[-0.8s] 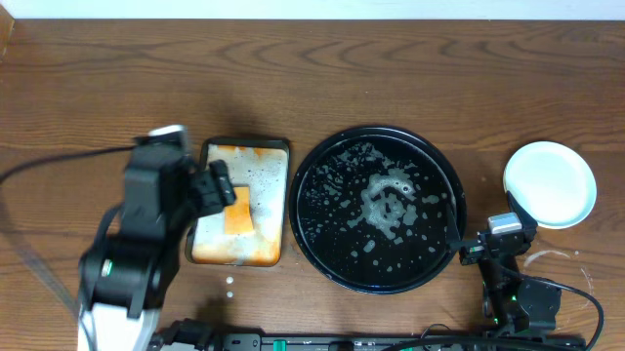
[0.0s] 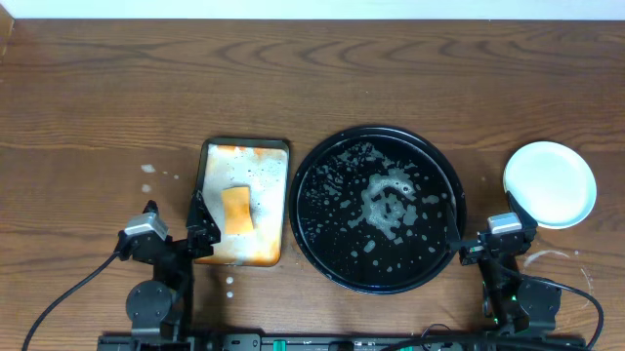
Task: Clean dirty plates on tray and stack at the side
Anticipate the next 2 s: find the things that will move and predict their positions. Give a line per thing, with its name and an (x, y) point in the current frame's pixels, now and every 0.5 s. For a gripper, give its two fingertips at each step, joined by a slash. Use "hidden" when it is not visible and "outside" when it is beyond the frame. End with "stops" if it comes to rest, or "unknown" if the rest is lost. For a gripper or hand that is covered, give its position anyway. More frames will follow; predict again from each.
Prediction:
robot's left gripper: (155, 202)/(195, 191) (167, 205)/(206, 195) stops

